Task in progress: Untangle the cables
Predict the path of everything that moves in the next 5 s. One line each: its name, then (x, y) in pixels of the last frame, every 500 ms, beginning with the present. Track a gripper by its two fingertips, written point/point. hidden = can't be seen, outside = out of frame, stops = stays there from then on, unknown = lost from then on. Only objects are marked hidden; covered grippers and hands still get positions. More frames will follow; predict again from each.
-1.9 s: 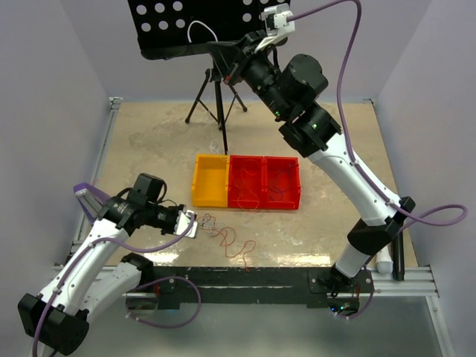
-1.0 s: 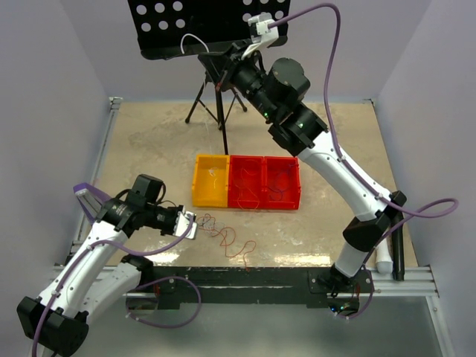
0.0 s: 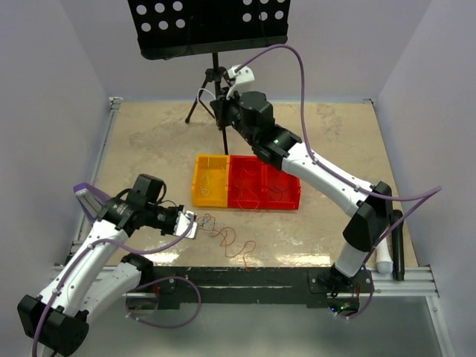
white cable: (209, 149) (208, 159) (205, 176) (207, 181) (207, 181) (206, 180) (208, 178) (208, 175) stops
robot's left gripper: (195, 226)/(195, 227) (195, 227)/(195, 228) (195, 227)/(195, 228) (195, 227)/(195, 227) (195, 227)/(195, 227) (195, 227)/(195, 227) (195, 227)/(195, 227) (196, 226)/(195, 227) (196, 225)/(195, 226) (198, 218)/(198, 218) (205, 186)/(205, 188)
robot's right gripper: (212, 103)/(212, 103) (212, 119)/(212, 119) (209, 149)/(209, 149) (215, 164)/(215, 164) (214, 166)/(214, 166) (210, 166)/(217, 163) (212, 148)/(215, 147) (209, 185)/(209, 185) (200, 181)/(200, 181) (207, 177)/(208, 176) (207, 163)/(218, 155)

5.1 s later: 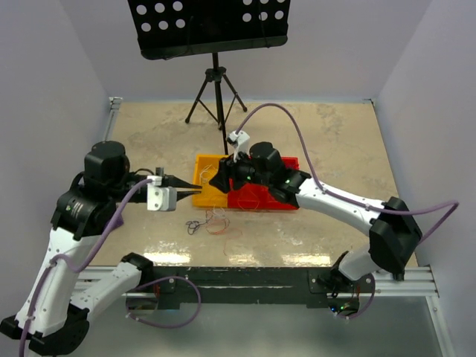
orange cable: (225, 233) (238, 238) (238, 241) (238, 241) (237, 241) (240, 219) (246, 177) (247, 172) (247, 181) (247, 184) (247, 185)
white cable: (218, 218) (225, 222) (225, 225) (225, 224) (225, 223) (225, 225) (224, 227) (219, 232) (214, 234) stops
robot's left gripper: (202, 186)/(202, 189) (199, 181)/(199, 187) (199, 215)/(196, 228) (201, 217)/(198, 234) (204, 213)/(201, 229) (204, 227)/(204, 228) (198, 228)/(198, 228) (200, 217)/(200, 217) (199, 218)/(199, 219) (200, 217)/(200, 217) (200, 215)/(200, 215)
robot's right gripper: (210, 182)/(220, 175) (204, 205)/(214, 196) (219, 207)/(233, 199) (237, 215)/(252, 209) (244, 219)/(246, 218) (241, 192)/(241, 192) (260, 140)/(260, 140) (254, 139)/(254, 139) (250, 149)/(250, 149) (251, 177)/(251, 177) (235, 171)/(251, 165)

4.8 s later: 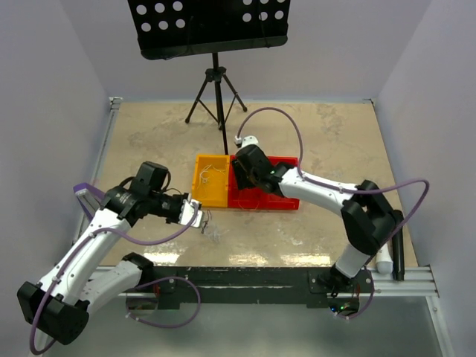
dark purple cable: (206, 221) (206, 221) (204, 222) (202, 225) (202, 226) (203, 232) (202, 244) (206, 229) hidden hidden hidden
white cable: (213, 234) (214, 234) (212, 232) (210, 231) (210, 231) (211, 234) (207, 251) (213, 237) hidden (214, 216) (215, 216)
robot's left gripper: (201, 214)/(201, 215) (200, 213)/(200, 213) (200, 212)/(200, 213) (199, 215)/(199, 215) (199, 216)/(199, 216) (196, 221)/(196, 221) (196, 232)/(196, 232) (203, 207)/(203, 207) (195, 201)/(195, 201) stops
robot's right gripper: (239, 181)/(253, 176) (224, 201)/(236, 191) (208, 227)/(216, 218) (205, 238)/(217, 227) (210, 236)/(214, 232) (219, 229)/(232, 222) (230, 222)/(237, 220) (226, 219)/(238, 215) (190, 251)/(202, 242) (191, 237)/(203, 231) (195, 235)/(205, 230)

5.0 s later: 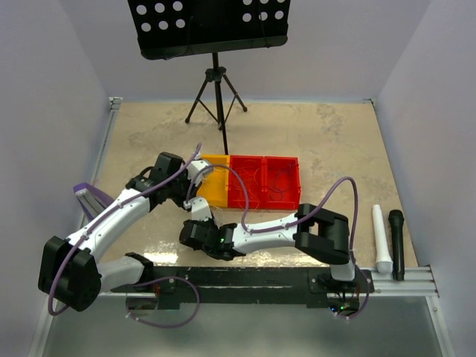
dark purple cable: hidden hidden hidden (217, 199) (287, 151) (307, 139) (301, 138) (290, 140) (288, 145) (284, 164) (279, 185)
white cable: (215, 216) (213, 214) (210, 208) (207, 202) (205, 209) (202, 191) (210, 176) (219, 174) (217, 178) stops
robot's left gripper: (195, 200)/(195, 200) (193, 199)/(194, 200) (195, 201)/(195, 202) (195, 197)/(195, 197) (191, 198)/(192, 199) (196, 170)/(196, 170) (207, 149)/(207, 149) (209, 154)/(209, 155) (205, 169)/(205, 170) (203, 166)/(210, 175) (199, 144)/(215, 164)
robot's right gripper: (195, 235)/(205, 230) (197, 231)/(204, 228) (205, 228)/(205, 228) (220, 224)/(220, 224) (261, 174)/(261, 174) (289, 150)/(289, 150) (286, 148)/(286, 148) (277, 148)/(277, 148) (279, 148)/(279, 148) (278, 172)/(278, 172) (274, 175)/(280, 177)

